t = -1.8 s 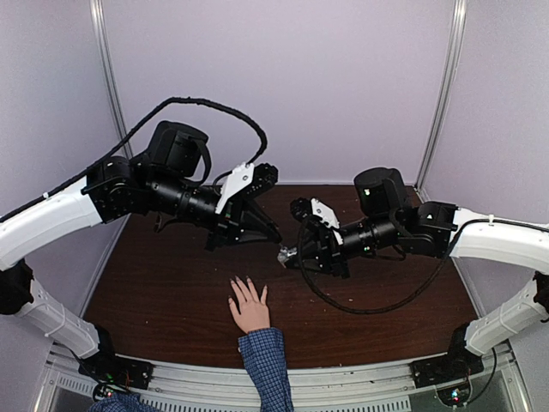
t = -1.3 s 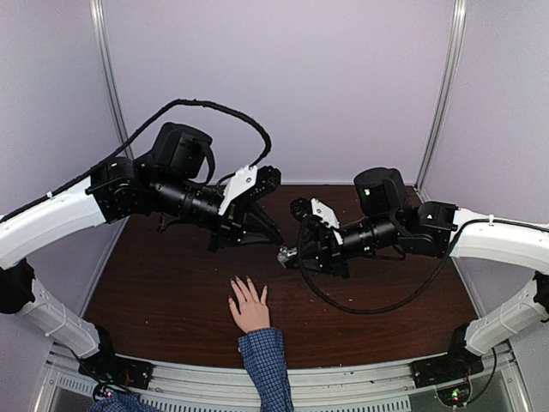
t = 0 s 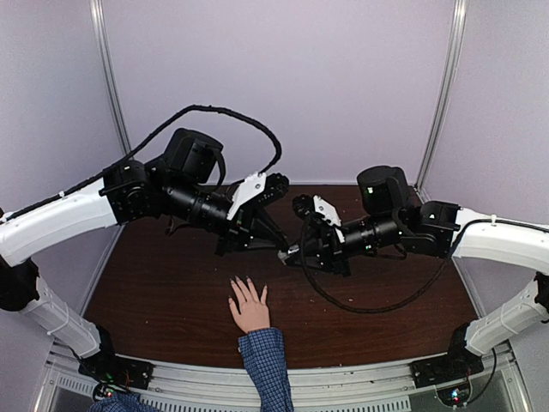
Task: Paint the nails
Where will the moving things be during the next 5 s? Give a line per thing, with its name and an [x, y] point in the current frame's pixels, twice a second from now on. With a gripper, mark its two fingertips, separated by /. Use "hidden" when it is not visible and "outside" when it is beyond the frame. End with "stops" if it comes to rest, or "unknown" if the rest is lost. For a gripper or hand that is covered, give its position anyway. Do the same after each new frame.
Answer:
glass nail polish bottle: [287, 256] [289, 258] [292, 253] [292, 236] [293, 219] [297, 213] [295, 213] [297, 219] [298, 225] [299, 222] [303, 197]
black nail polish brush cap: [282, 241] [285, 243] [285, 238] [286, 220] [288, 203] [292, 196] [293, 197] [296, 201] [297, 206] [295, 203] [299, 179]
robot's left gripper: [284, 240]/[283, 245] [287, 244]/[286, 249] [286, 242]/[284, 252] [279, 232]/[278, 252] [276, 196]/[284, 212] [292, 188]/[300, 197] [297, 190]/[299, 193] [302, 196]/[303, 200] [307, 212]/[304, 217] [292, 203]/[284, 218] [262, 168]/[268, 182]
robot's right gripper: [286, 263]/[286, 256] [289, 265]/[289, 258] [288, 260]/[288, 253] [288, 251]/[287, 243] [288, 224]/[291, 218] [291, 217]/[294, 211] [291, 218]/[294, 212] [294, 223]/[296, 217] [297, 239]/[296, 232] [295, 228]/[293, 221] [299, 202]/[302, 197]

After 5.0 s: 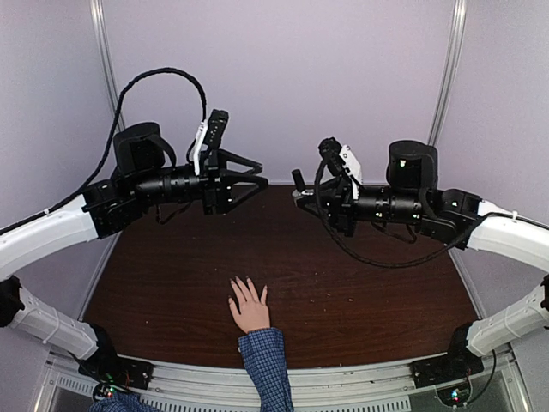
glass nail polish bottle: [303, 197] [304, 198] [304, 197] [304, 195] [306, 196] [308, 202] [307, 207] [303, 194] [305, 180] stops
black nail polish brush cap: [298, 179] [299, 181] [300, 179] [301, 178] [303, 178] [306, 183] [305, 187] [300, 174] [302, 163] stops
robot's left gripper: [261, 168]/[267, 183] [287, 175]/[296, 181] [293, 175]/[300, 178] [299, 174]/[303, 176] [304, 175]/[306, 177] [311, 179]/[309, 182] [309, 186]/[306, 190] [281, 165]/[279, 176] [279, 158]/[288, 166] [292, 159]/[302, 163] [299, 162]/[304, 164]
robot's right gripper: [298, 202]/[301, 197] [300, 202]/[304, 198] [299, 200]/[303, 196] [298, 200]/[303, 196] [301, 199]/[304, 195] [305, 208]/[305, 201] [304, 217]/[302, 210] [300, 199]/[300, 193] [300, 186]/[304, 181] stops

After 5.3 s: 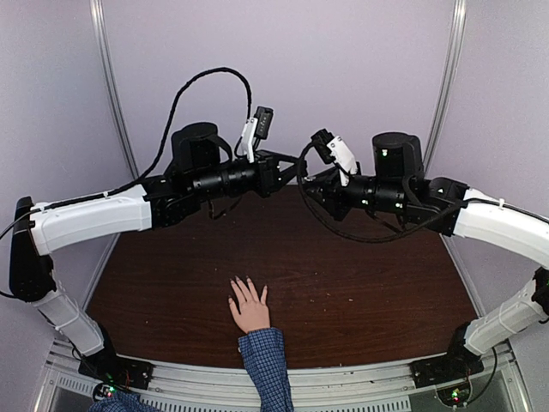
glass nail polish bottle: [306, 182] [306, 183] [309, 186] [308, 176] [308, 165] [310, 169] [302, 177] [302, 178] [306, 180] [305, 195] [305, 193]
black nail polish brush cap: [303, 167] [304, 166] [307, 167] [306, 156] [305, 146] [306, 152] [298, 161] [298, 163] [302, 163] [304, 174] [305, 171]
robot's left gripper: [301, 163]/[304, 164] [306, 161]/[306, 163] [311, 161]/[309, 165] [305, 164]/[296, 170] [254, 133]/[255, 136] [283, 164]/[293, 171] [293, 162]/[303, 168] [299, 164]/[303, 166] [306, 163]/[308, 166] [311, 176]/[309, 180] [307, 185]/[301, 193]
robot's right gripper: [301, 188]/[305, 184] [302, 187]/[304, 182] [306, 190]/[304, 184] [306, 188]/[303, 182] [304, 170]/[305, 164] [304, 173]/[309, 169] [298, 181]/[303, 177] [297, 183]/[302, 178] [301, 184]/[303, 178] [305, 199]/[303, 193] [302, 207]/[298, 202]

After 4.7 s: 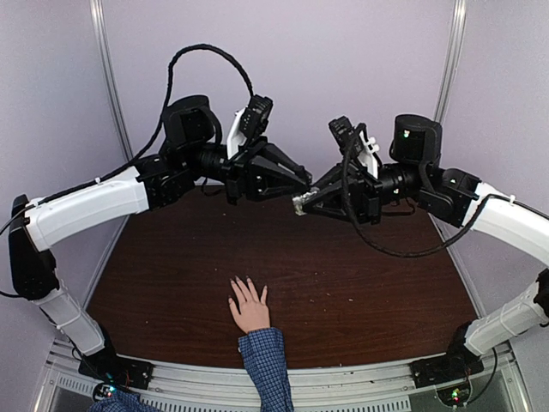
glass nail polish bottle: [304, 203] [307, 186] [307, 169] [303, 180] [303, 179] [303, 182] [297, 191] [294, 193] [298, 186] [301, 180] [303, 177]
black nail polish brush cap: [304, 181] [305, 164] [304, 151] [298, 164] [298, 163] [302, 165] [300, 171] [297, 174] [296, 169] [296, 165] [299, 162]
robot's left gripper: [310, 184]/[306, 188] [290, 173]/[284, 186] [279, 154]/[286, 164] [295, 161]/[303, 165] [300, 159]/[304, 161] [308, 162]/[309, 165] [309, 169]/[306, 174] [292, 159]/[290, 174] [275, 141]/[286, 150] [288, 152]/[298, 157] [298, 157]/[301, 158]
robot's right gripper: [304, 206]/[300, 200] [303, 199]/[300, 193] [303, 173]/[306, 169] [297, 184]/[303, 179] [296, 183]/[302, 178] [297, 186]/[300, 180] [293, 196]/[291, 190] [292, 187]/[292, 181] [303, 171]/[307, 168] [297, 184]/[303, 180] [299, 181]/[304, 177]

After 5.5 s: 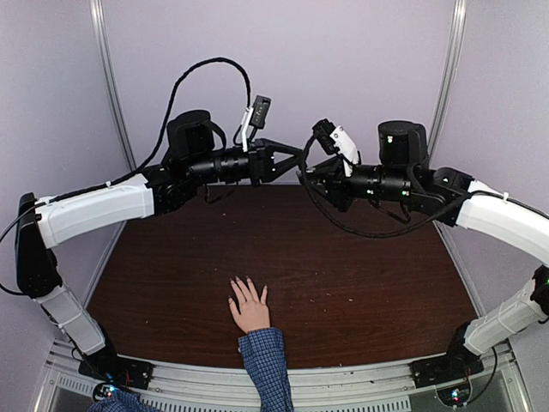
glass nail polish bottle: [306, 176] [299, 185] [292, 188] [297, 173] [302, 169] [303, 170] [304, 169] [299, 181] [297, 178] [297, 166] [298, 154]
black nail polish brush cap: [302, 160] [297, 167] [292, 167] [294, 153] [297, 152] [297, 154] [299, 154] [296, 162] [295, 157] [296, 145] [297, 132]
robot's left gripper: [303, 156]/[305, 157] [303, 162]/[301, 165] [296, 159]/[292, 164] [267, 137]/[266, 147] [276, 142]/[284, 148] [294, 153]/[302, 156] [301, 157]/[303, 158] [302, 160]/[301, 164] [295, 174]/[291, 178] [292, 162]/[285, 171] [278, 155]/[279, 169]
robot's right gripper: [300, 180]/[304, 175] [296, 191]/[296, 186] [292, 192]/[288, 188] [295, 175]/[294, 171] [298, 172]/[302, 168] [298, 174]/[303, 169] [298, 175]/[302, 171] [295, 183]/[296, 177] [287, 198]/[283, 193] [288, 183]/[281, 181] [295, 157]/[295, 153]

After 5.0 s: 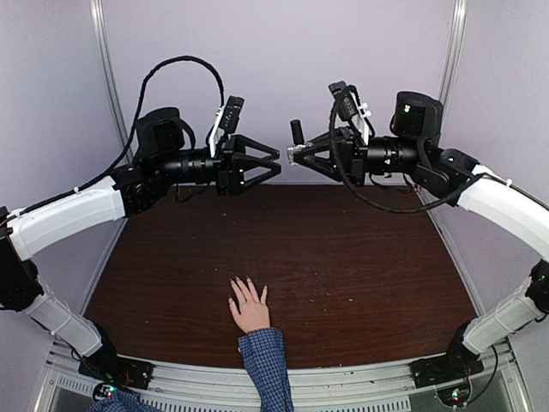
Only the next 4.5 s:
glass nail polish bottle: [298, 154] [297, 167] [299, 172] [299, 178] [294, 191] [292, 194] [301, 179] [312, 165] [306, 173] [306, 173]
black nail polish brush cap: [297, 132] [292, 150] [294, 158] [295, 162] [291, 174] [289, 176] [296, 161] [307, 148] [302, 158] [303, 158]
robot's left gripper: [278, 155]/[279, 169] [282, 145]/[291, 155] [295, 152]/[300, 154] [300, 157]/[302, 159] [298, 172]/[296, 177] [296, 184]/[290, 192] [283, 149]/[284, 160] [302, 159]/[309, 164] [302, 154]/[308, 157] [307, 156]/[309, 158]
robot's right gripper: [295, 157]/[295, 153] [294, 169]/[298, 164] [297, 177]/[302, 172] [297, 179]/[302, 174] [292, 194]/[294, 187] [286, 209]/[287, 202] [301, 173]/[305, 168] [307, 166]/[313, 162] [300, 175]/[306, 170] [299, 175]/[304, 170]

